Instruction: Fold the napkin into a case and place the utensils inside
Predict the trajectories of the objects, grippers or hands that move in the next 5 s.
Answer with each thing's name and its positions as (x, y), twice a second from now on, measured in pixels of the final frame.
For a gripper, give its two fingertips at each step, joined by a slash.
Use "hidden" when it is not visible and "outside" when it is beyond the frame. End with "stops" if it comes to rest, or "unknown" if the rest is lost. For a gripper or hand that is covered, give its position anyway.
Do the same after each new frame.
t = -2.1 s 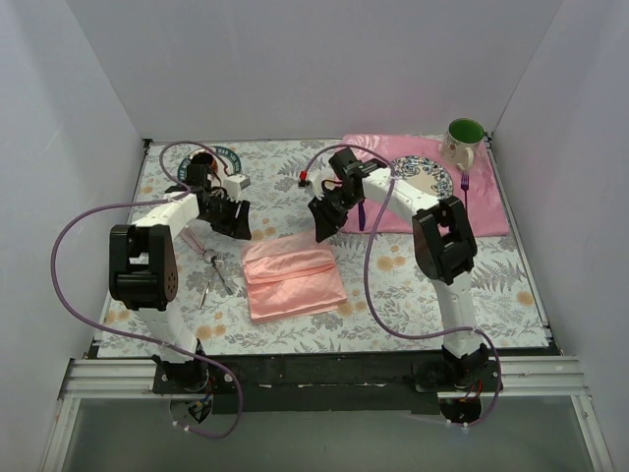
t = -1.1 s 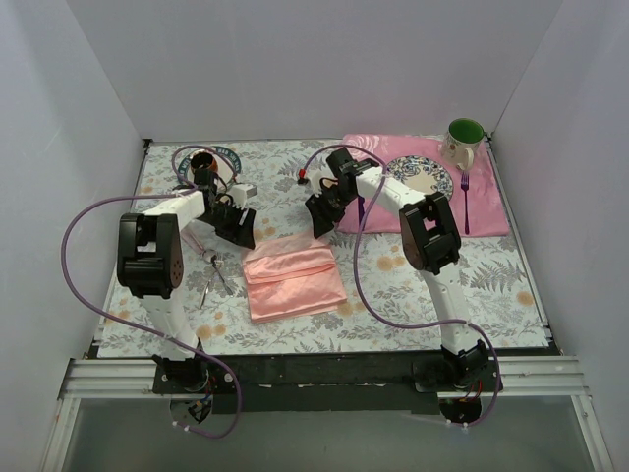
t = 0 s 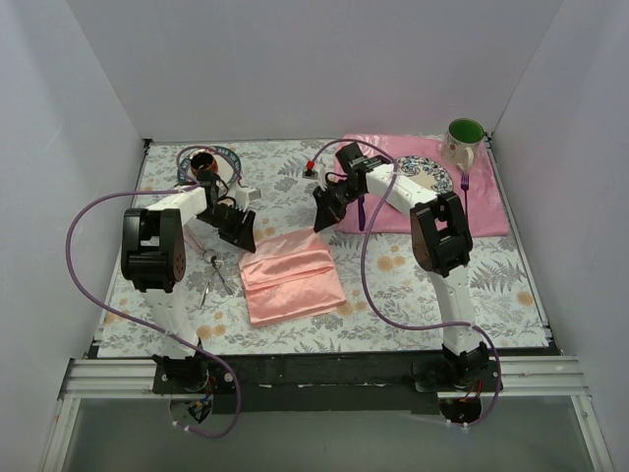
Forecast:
salmon pink napkin: (291, 277) (291, 278) (293, 278) (293, 280) (297, 288) stops
robot's left gripper: (250, 248)/(256, 251) (250, 244)/(254, 246) (253, 250)/(260, 255) (256, 249)/(257, 250) (262, 271)/(263, 272) (260, 274)/(261, 276) (259, 275)/(265, 288) (262, 281)/(267, 296) (263, 282)/(265, 288) (262, 281)/(266, 292) (263, 282)/(265, 286)
robot's right gripper: (315, 230)/(315, 230) (317, 232)/(317, 232) (320, 234)/(320, 234) (322, 237)/(322, 237) (325, 248)/(325, 248) (328, 256)/(328, 256) (329, 263)/(329, 263) stops

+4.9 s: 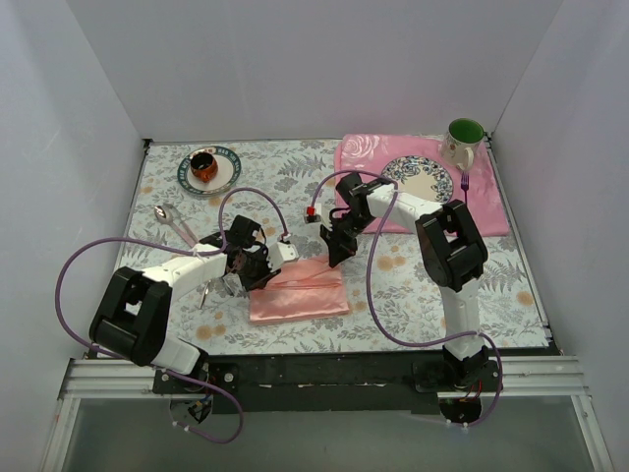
robot's left gripper: (263, 282)/(265, 287) (263, 283)/(264, 285) (264, 284)/(264, 286) (265, 286)/(266, 288) (265, 287)/(266, 289) (264, 298)/(264, 300) (264, 296)/(265, 298) (270, 284)/(276, 298) (271, 266)/(282, 276) (282, 275)/(283, 276) (279, 262)/(281, 263)
robot's right gripper: (330, 265)/(330, 265) (329, 264)/(329, 264) (330, 264)/(330, 264) (331, 269)/(331, 269) (332, 270)/(332, 270) (326, 267)/(325, 259) (324, 277)/(325, 277) (330, 292)/(331, 292) (330, 292)/(331, 292) (328, 286)/(330, 286) (312, 254)/(313, 253)

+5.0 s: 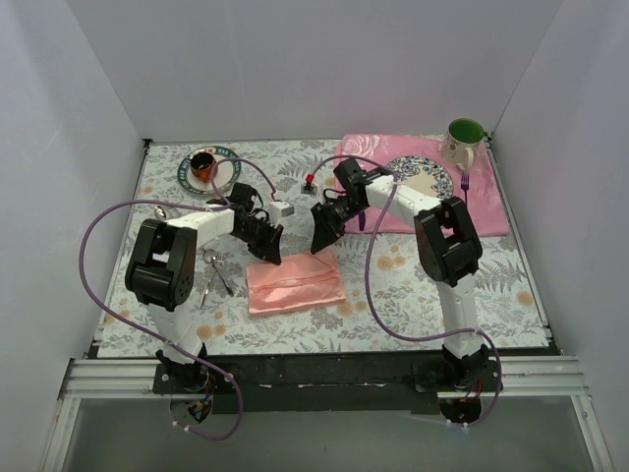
robot's left gripper: (279, 262)/(281, 263) (279, 259)/(280, 260) (270, 239)/(280, 243) (287, 276)/(288, 275) (287, 284)/(288, 283) (286, 282)/(287, 282) (286, 282)/(287, 281) (282, 277)/(283, 276) (284, 254)/(290, 259) (299, 297)/(302, 311) (311, 292)/(313, 297)
robot's right gripper: (311, 252)/(312, 251) (318, 268)/(320, 267) (319, 278)/(321, 278) (320, 277)/(321, 277) (308, 257)/(314, 257) (311, 265)/(318, 266) (319, 279)/(326, 281) (317, 266)/(325, 270) (324, 266)/(327, 267) stops

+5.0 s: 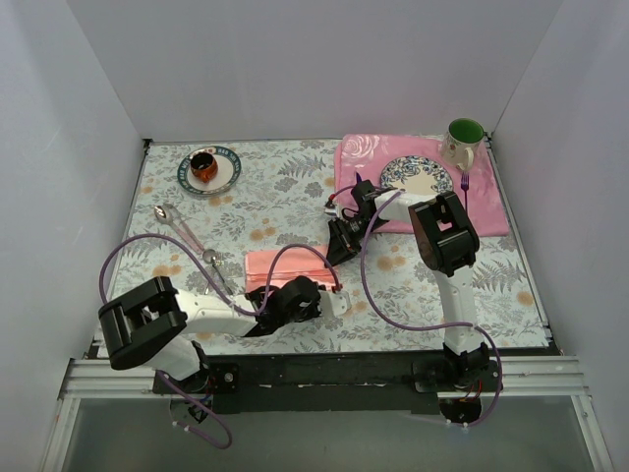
robot's left gripper: (311, 293)/(312, 297) (310, 292)/(311, 295) (311, 287)/(314, 297) (309, 285)/(312, 293) (299, 274)/(306, 292) (284, 280)/(290, 300) (291, 270)/(297, 288) (298, 285)/(298, 287) (291, 270)/(297, 283) (261, 277)/(268, 310) (253, 289)/(254, 301)

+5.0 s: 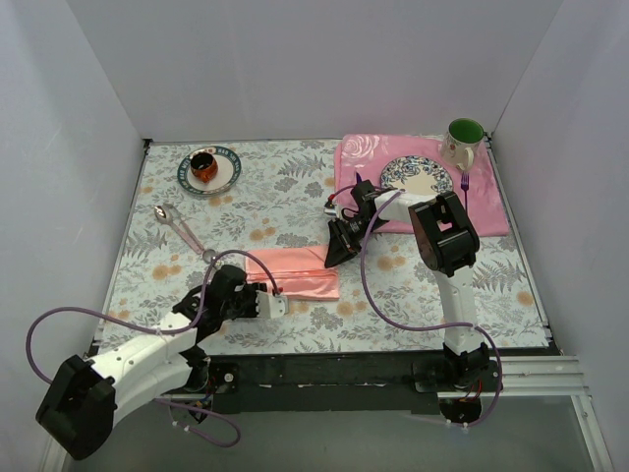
robot's left gripper: (253, 290)/(254, 300) (267, 277)/(267, 280) (258, 254)/(266, 270) (254, 267)/(260, 286) (285, 244)/(294, 241) (284, 256)/(291, 246) (284, 259)/(290, 246) (281, 258)/(288, 243) (262, 255)/(266, 238) (273, 255)/(279, 242) (282, 260)/(290, 248)
robot's right gripper: (325, 267)/(327, 268) (325, 267)/(327, 268) (325, 267)/(327, 268) (325, 267)/(327, 268) (324, 268)/(327, 268) (321, 265)/(325, 265) (294, 245)/(303, 247) (298, 255)/(307, 260) (301, 256)/(310, 260) (301, 253)/(309, 256) (296, 242)/(304, 246)

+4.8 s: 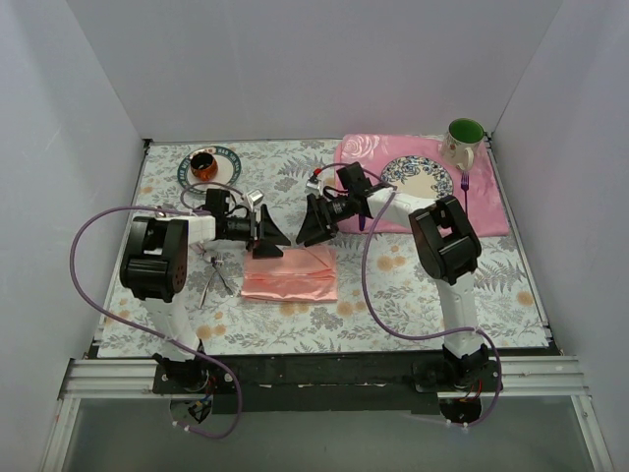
robot's left gripper: (283, 254)/(291, 243) (282, 261)/(290, 249) (281, 261)/(288, 251) (303, 247)/(309, 247) (327, 263)/(332, 266) (329, 269)/(334, 272) (329, 274)/(330, 275) (325, 278)/(327, 279) stops
robot's right gripper: (296, 241)/(304, 244) (303, 258)/(311, 264) (308, 254)/(313, 258) (339, 247)/(340, 247) (340, 253)/(341, 253) (336, 255)/(339, 256) (335, 255)/(335, 255) (335, 255)/(335, 255) (333, 244)/(335, 244) (326, 244)/(329, 246) (324, 252)/(329, 253)

